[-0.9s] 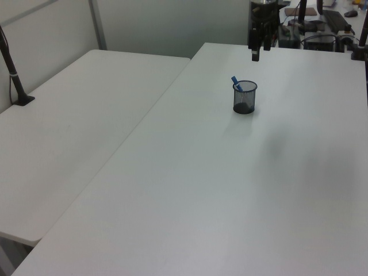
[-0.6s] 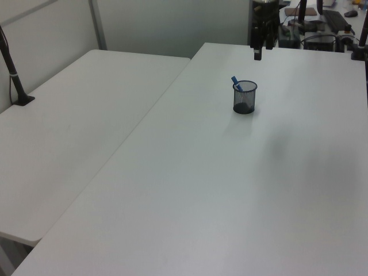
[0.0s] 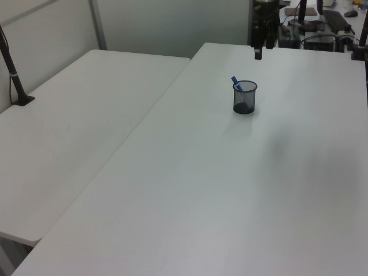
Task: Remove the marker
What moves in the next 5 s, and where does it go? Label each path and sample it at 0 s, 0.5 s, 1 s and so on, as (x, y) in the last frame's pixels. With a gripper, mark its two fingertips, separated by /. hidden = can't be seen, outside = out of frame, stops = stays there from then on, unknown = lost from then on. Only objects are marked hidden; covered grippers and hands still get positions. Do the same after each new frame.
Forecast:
blue and white marker: (242, 92) (242, 92) (242, 92) (242, 92) (242, 92) (242, 92) (241, 91) (235, 82) (234, 70) (243, 81) (257, 121)
gripper: (269, 49)/(258, 59) (271, 47)/(261, 57) (264, 44)/(254, 54) (246, 64)/(237, 72) (239, 72)/(233, 78) (236, 77)/(233, 79) (236, 79)/(233, 82) (235, 80)/(233, 82) (224, 36)/(222, 37) (234, 68)/(232, 69) (244, 120)/(242, 123)

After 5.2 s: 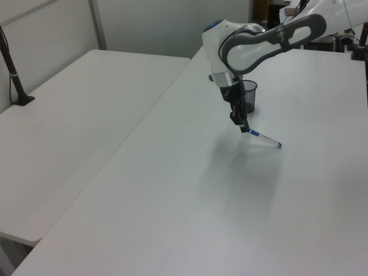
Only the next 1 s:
gripper: (246, 129)/(245, 132) (242, 121)/(238, 133) (249, 60)/(241, 70)

